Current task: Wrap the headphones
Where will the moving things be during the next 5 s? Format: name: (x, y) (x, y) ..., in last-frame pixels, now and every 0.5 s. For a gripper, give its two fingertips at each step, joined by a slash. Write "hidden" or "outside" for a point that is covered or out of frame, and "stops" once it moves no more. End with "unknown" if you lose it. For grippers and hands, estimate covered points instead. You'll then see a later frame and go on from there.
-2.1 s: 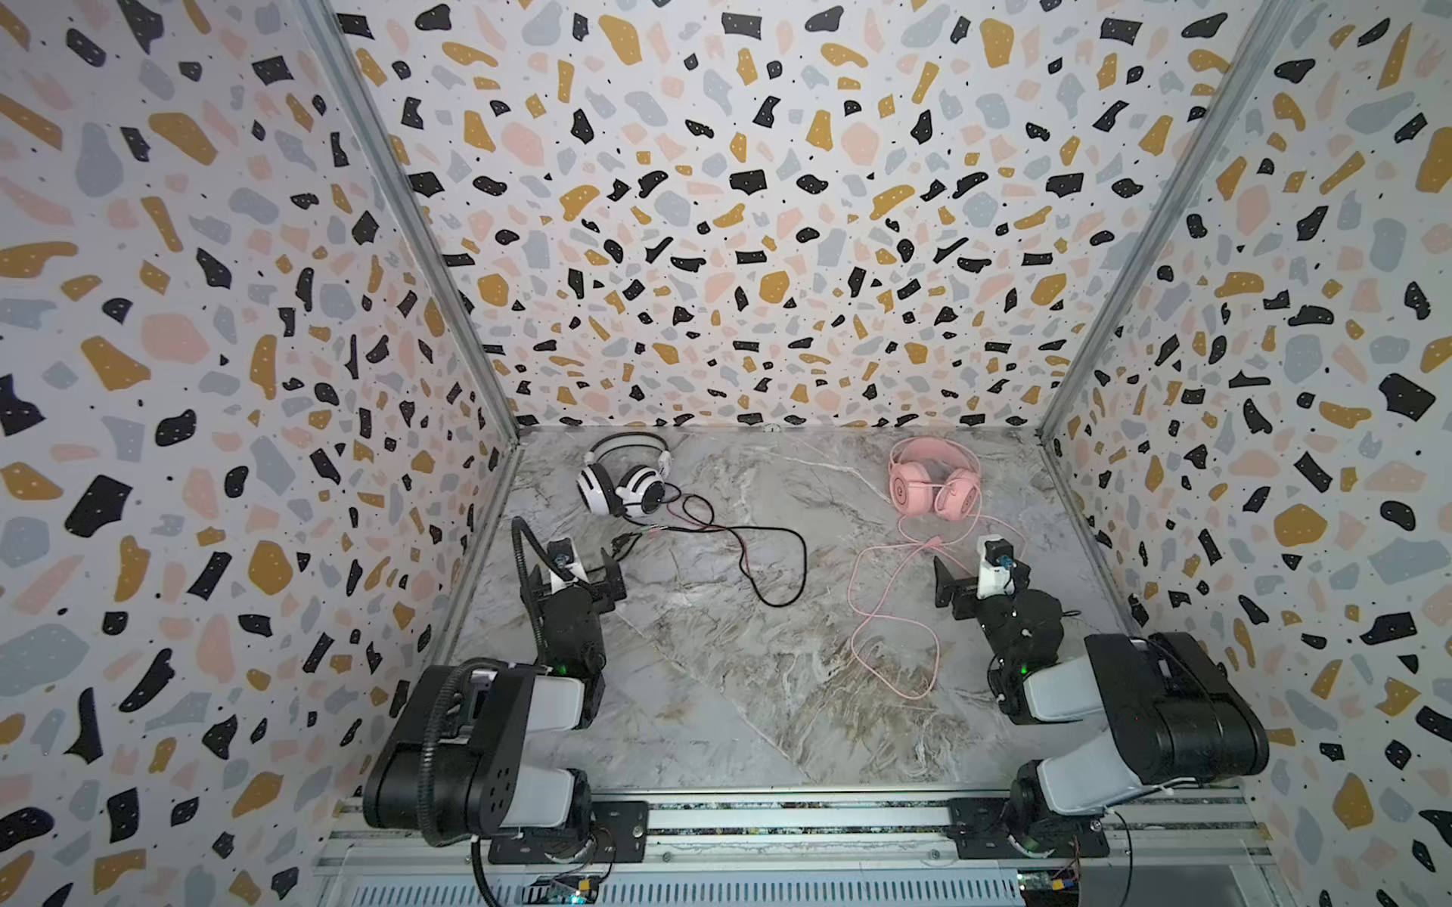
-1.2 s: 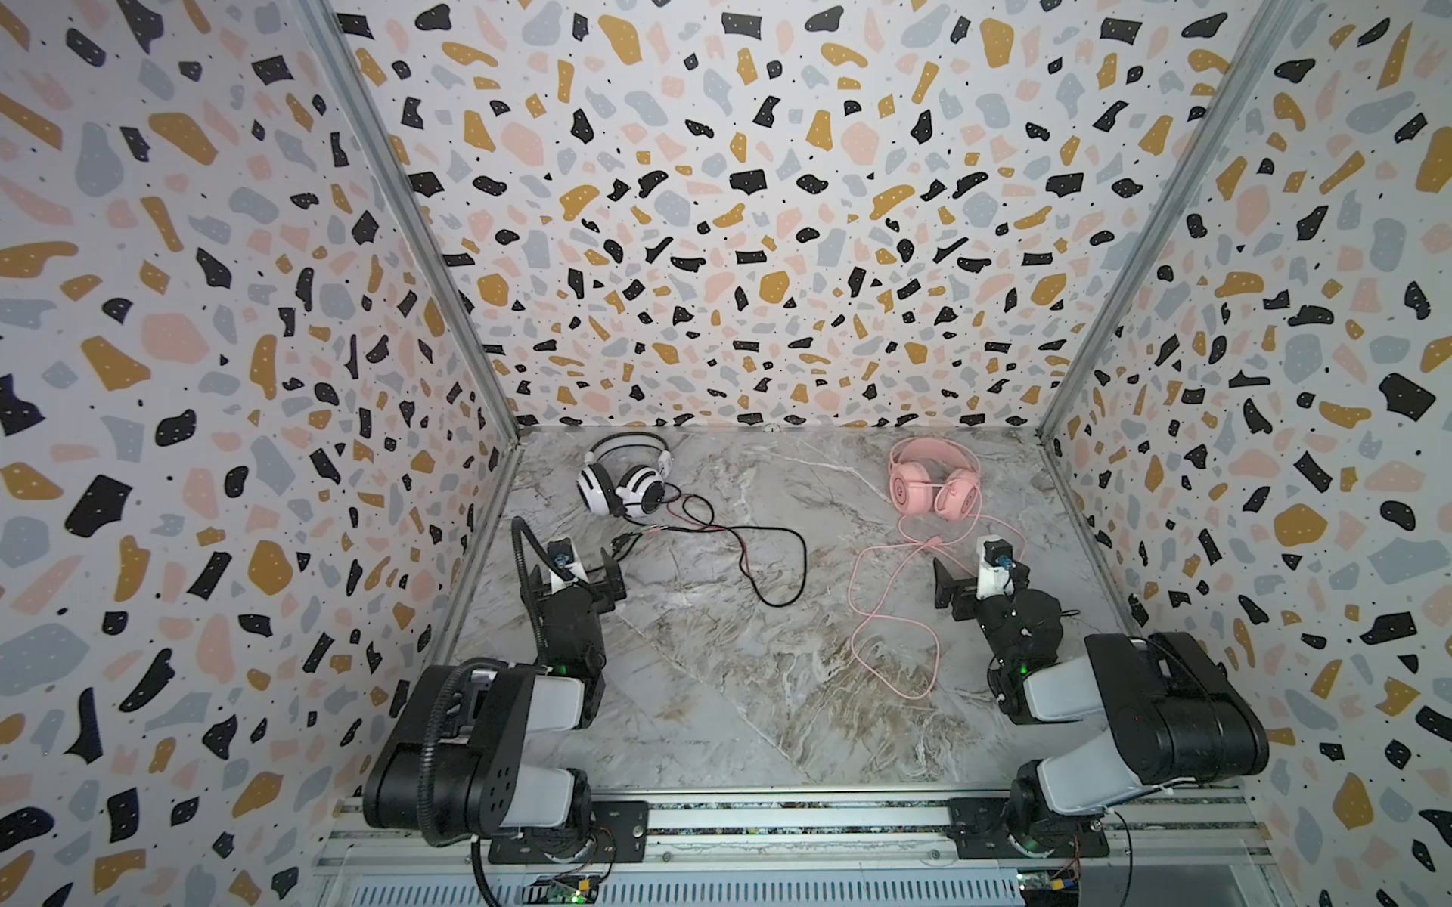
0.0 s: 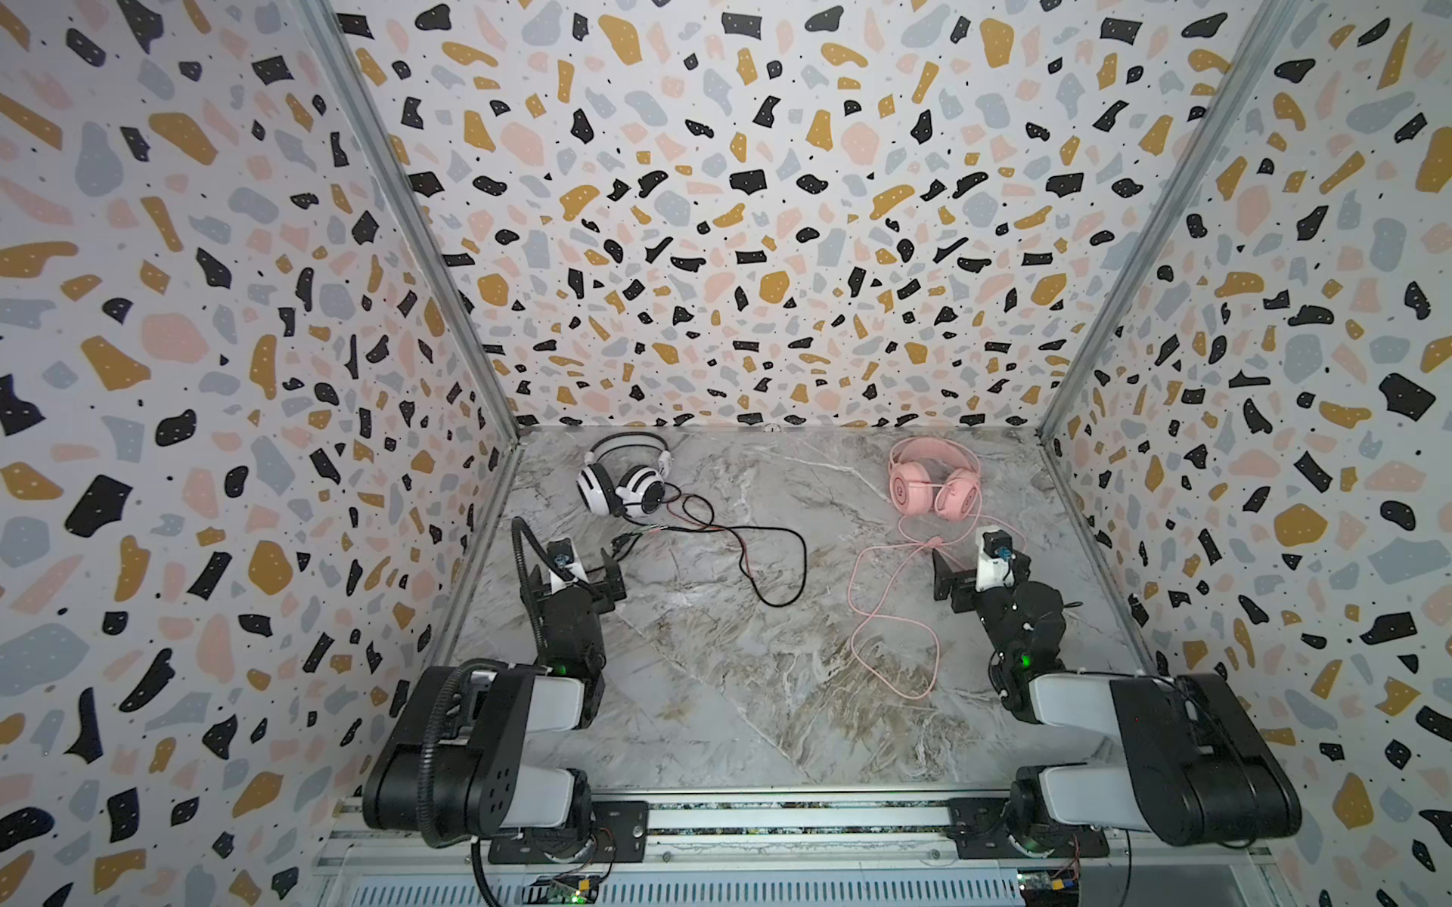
white and black headphones: (626, 478) (626, 478) (626, 478) (626, 478) (637, 486) (674, 525) (715, 571) (717, 571) (722, 572) (731, 579) (736, 585)
robot's left gripper: (542, 567)/(602, 553) (525, 561)/(585, 538) (542, 475)/(598, 453) (570, 469)/(620, 455) (595, 488)/(624, 478) (619, 553)/(637, 545) (671, 588)/(687, 578) (676, 598)/(690, 585) (653, 591)/(699, 561) (654, 513)/(716, 511) (669, 523)/(711, 536)
robot's right gripper: (936, 548)/(992, 538) (935, 516)/(978, 517) (796, 572)/(833, 554) (772, 592)/(809, 570) (766, 597)/(803, 573) (767, 594)/(805, 571) (749, 581)/(781, 573) (743, 555)/(752, 554) (759, 548)/(765, 547) (764, 547)/(768, 544) (759, 563)/(763, 559)

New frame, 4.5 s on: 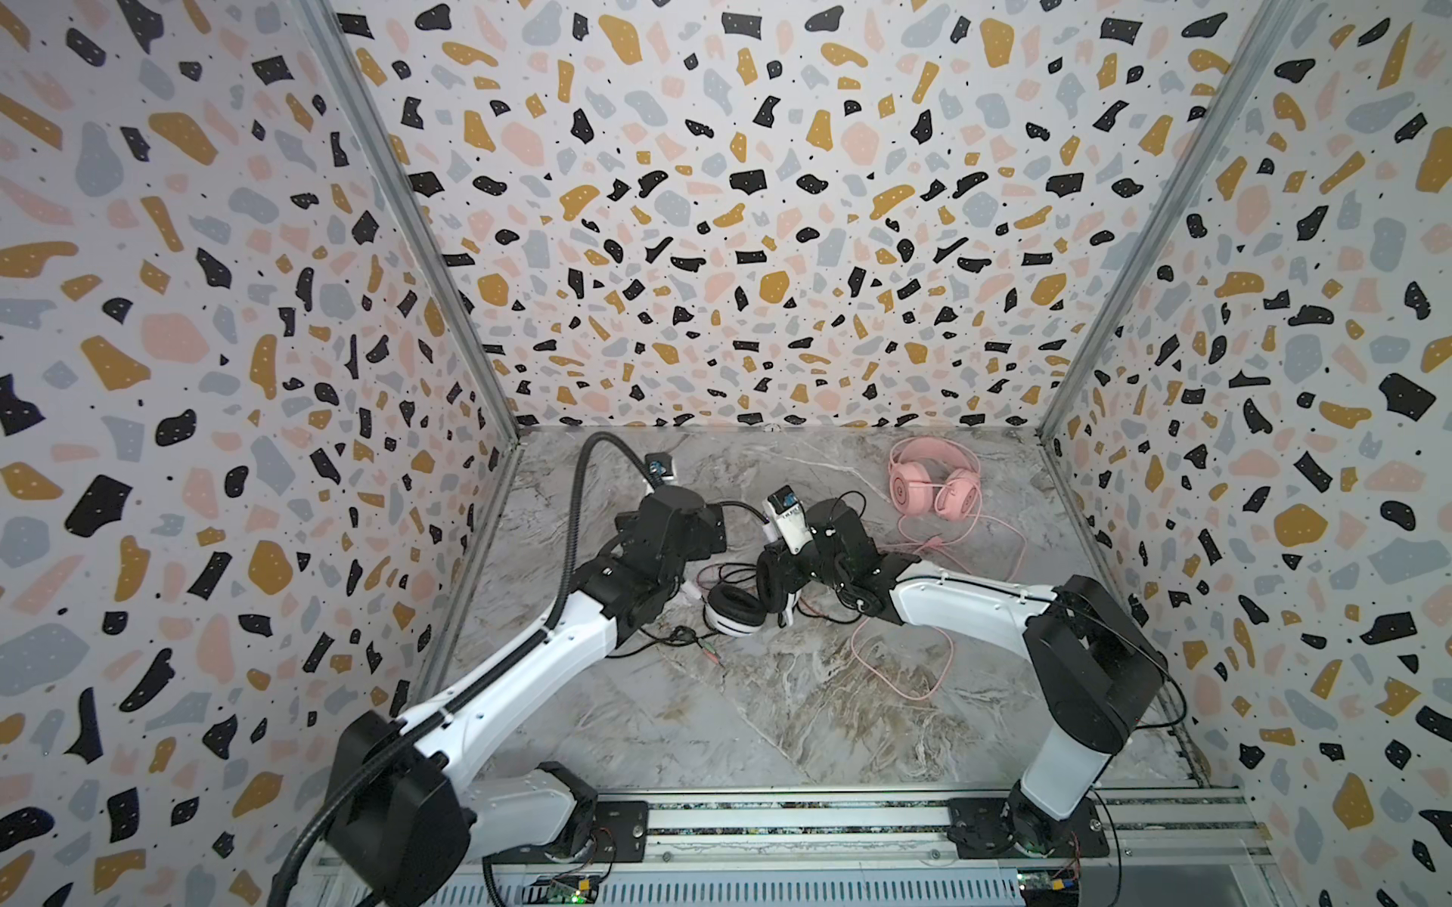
white and black headphones: (731, 578) (736, 585) (740, 590) (735, 585) (726, 540) (733, 473) (746, 430) (741, 402) (724, 405) (703, 431) (690, 472)
robot's left gripper: (649, 515)/(712, 510) (669, 523)/(711, 536) (678, 538)/(704, 549) (685, 547)/(688, 548) (643, 520)/(646, 521) (671, 440)/(673, 440) (692, 403)/(694, 403) (696, 387)/(698, 386) (669, 391)/(671, 390) (647, 455)/(648, 454) (613, 488)/(615, 487)
robot's right gripper: (764, 546)/(769, 543) (759, 563)/(763, 559) (761, 558)/(765, 554) (756, 556)/(769, 544) (812, 526)/(842, 505) (795, 571)/(820, 554) (762, 580)/(784, 560) (735, 570)/(747, 554) (757, 566)/(757, 566) (759, 603)/(759, 603) (752, 624)/(752, 624)

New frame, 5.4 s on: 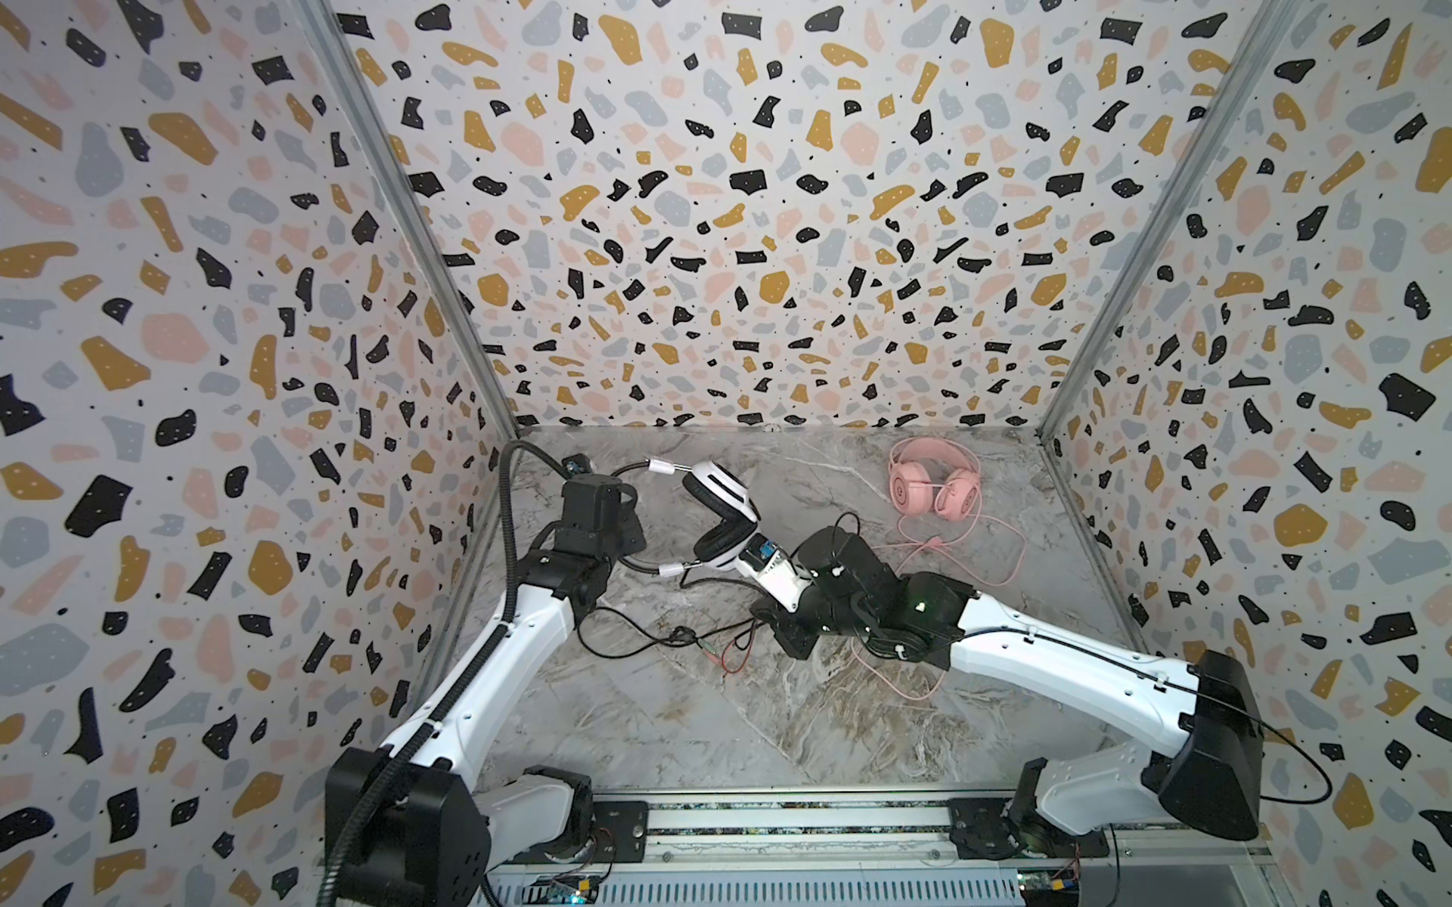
white and black headphones: (692, 519) (703, 537) (710, 540) (718, 545) (731, 553) (753, 566) (767, 582) (765, 574) (758, 565) (744, 546) (725, 537)
robot's left gripper: (613, 520)/(615, 519) (627, 529)/(630, 529) (634, 530)/(636, 529) (645, 530)/(648, 530) (665, 536)/(667, 536) (692, 541)/(694, 541) (712, 548)/(714, 548) (712, 533)/(714, 534) (709, 523)/(711, 523) (691, 512)/(693, 512) (669, 499)/(671, 499)
robot's right gripper: (749, 611)/(750, 611) (762, 574)/(763, 573) (793, 539)/(794, 538) (816, 513)/(817, 512) (808, 472)/(809, 472) (821, 461)/(821, 461) (794, 513)/(795, 513) (779, 547)/(779, 546) (753, 565)/(763, 557) (749, 599)/(768, 578) (737, 592)/(762, 553)

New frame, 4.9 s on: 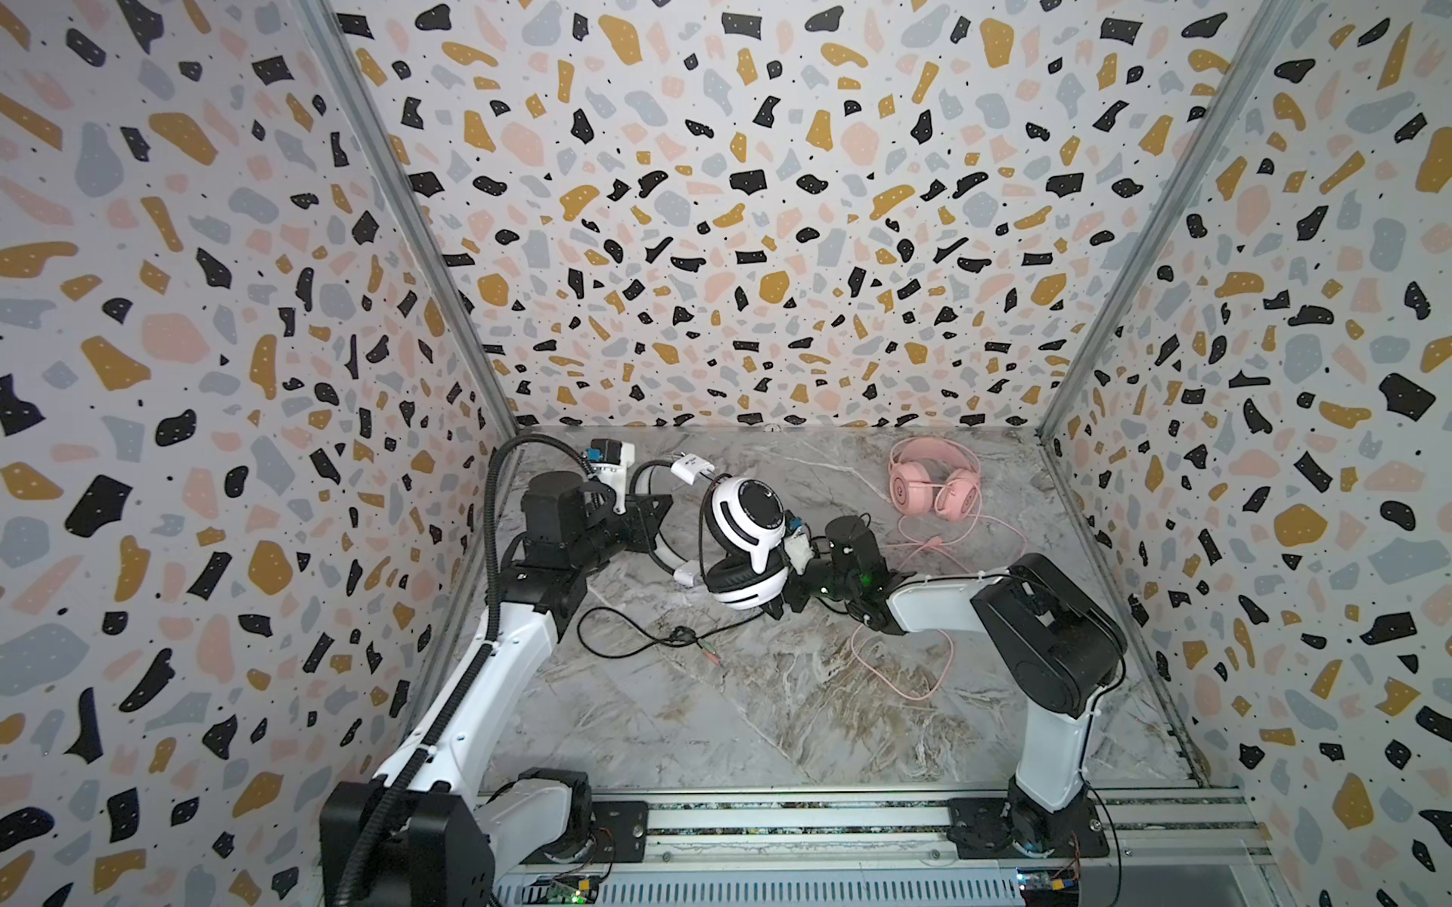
white and black headphones: (726, 537) (721, 535) (718, 530) (713, 526) (703, 515) (677, 500) (643, 480) (653, 474) (698, 489) (743, 535) (774, 563)
robot's left gripper: (671, 500)/(673, 500) (667, 498)/(669, 498) (666, 498)/(668, 498) (661, 497)/(663, 497) (655, 495)/(656, 495) (615, 490)/(617, 489) (568, 502)/(570, 501) (575, 475)/(577, 474) (622, 483)/(625, 483) (683, 494)/(685, 495) (727, 506)/(729, 507)
robot's right gripper: (740, 589)/(764, 554) (729, 605)/(752, 562) (720, 581)/(747, 543) (728, 577)/(736, 567) (750, 605)/(750, 604) (750, 648)/(750, 648) (747, 694)/(747, 693) (739, 656)/(739, 655) (755, 610)/(755, 609) (835, 551)/(835, 550) (873, 528)/(873, 528)

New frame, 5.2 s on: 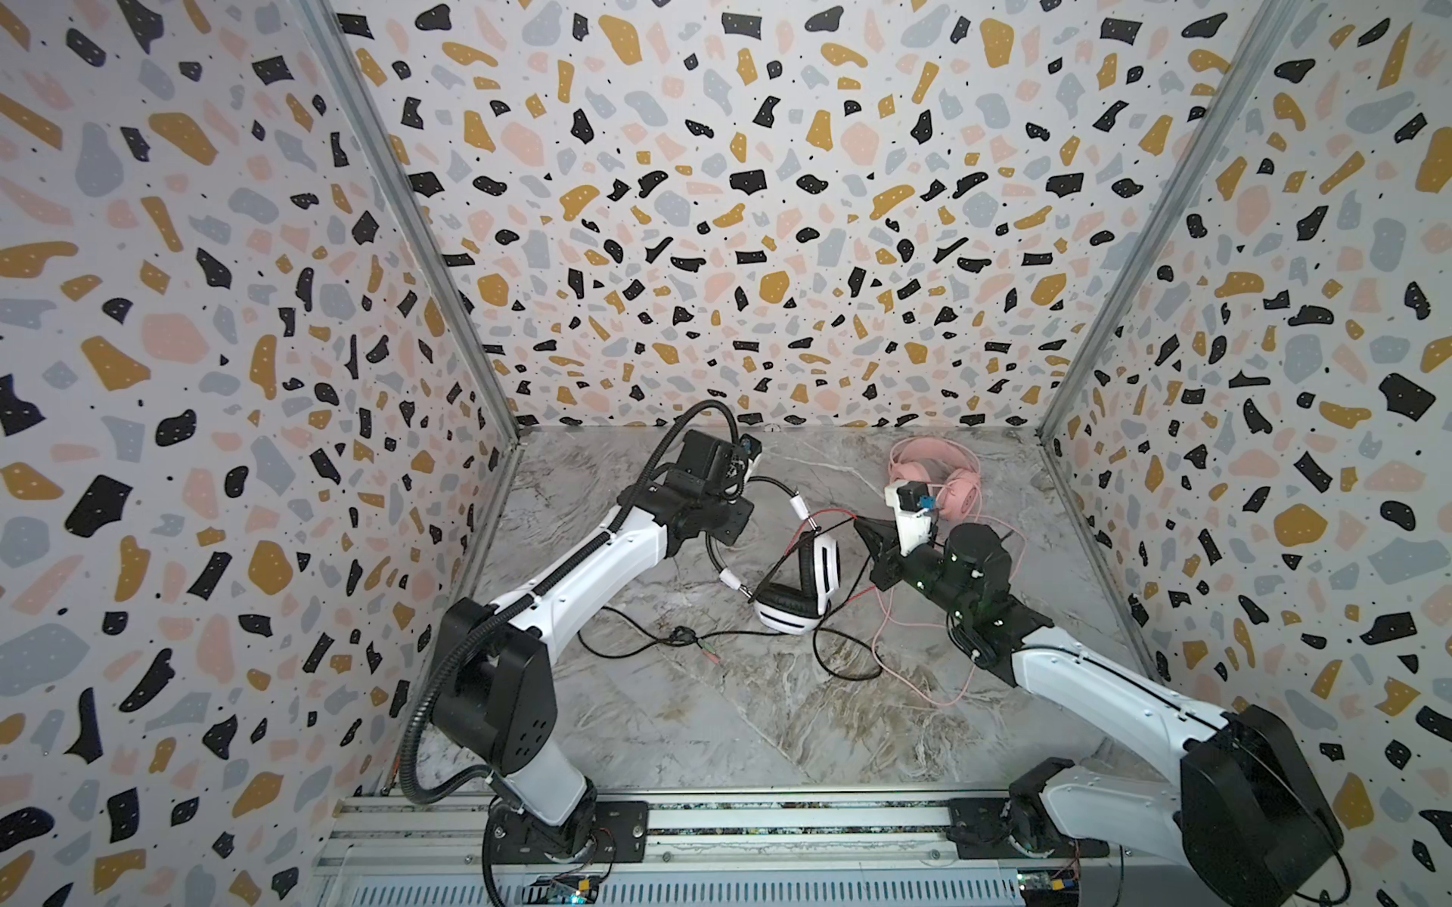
white and black headphones: (780, 567) (786, 563) (784, 554) (775, 526) (748, 493) (717, 477) (679, 464) (654, 457) (645, 461) (657, 470) (702, 483)
robot's left gripper: (734, 507)/(736, 508) (743, 502)/(745, 503) (738, 497)/(740, 498) (725, 470)/(727, 471) (687, 458)/(689, 458) (642, 448)/(645, 448) (622, 466)/(624, 465) (594, 474)/(596, 473) (587, 485)/(589, 483) (594, 498)/(595, 497) (630, 487)/(632, 487)
robot's right gripper: (857, 520)/(857, 520) (844, 511)/(844, 511) (811, 524)/(811, 524) (774, 557)/(782, 549) (756, 578)/(764, 570) (750, 579)/(750, 579) (747, 581)/(747, 581) (699, 596)/(699, 596) (690, 606)/(690, 606) (687, 595)/(687, 595) (722, 570)/(722, 570)

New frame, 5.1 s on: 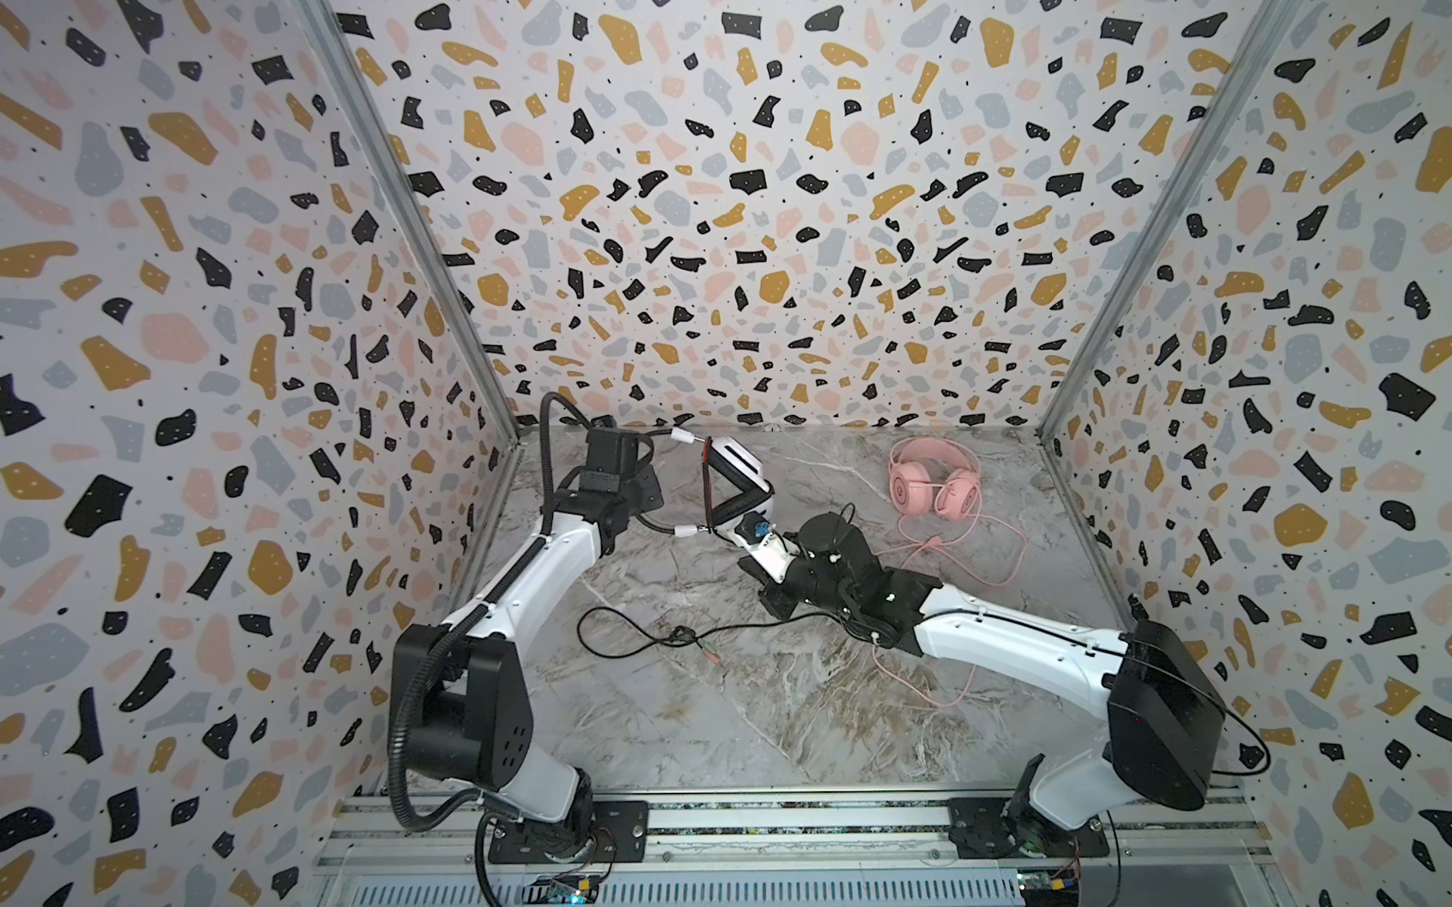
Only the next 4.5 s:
white and black headphones: (712, 485) (721, 495) (724, 501) (757, 521) (807, 564) (804, 570) (799, 574) (787, 560) (767, 508) (767, 508)
robot's left gripper: (634, 485)/(636, 485) (641, 489)/(643, 489) (645, 491)/(648, 491) (692, 502)/(695, 502) (754, 528)/(756, 529) (755, 524)/(757, 524) (761, 521)/(763, 522) (744, 511)/(746, 511) (714, 471)/(716, 472) (711, 471)/(713, 471)
robot's right gripper: (736, 565)/(736, 565) (786, 544)/(788, 542) (808, 525)/(814, 520) (823, 515)/(830, 511) (842, 506)/(850, 502) (842, 515)/(852, 510) (830, 516)/(843, 509) (811, 533)/(825, 521) (807, 545)/(824, 530) (766, 584)/(778, 573)

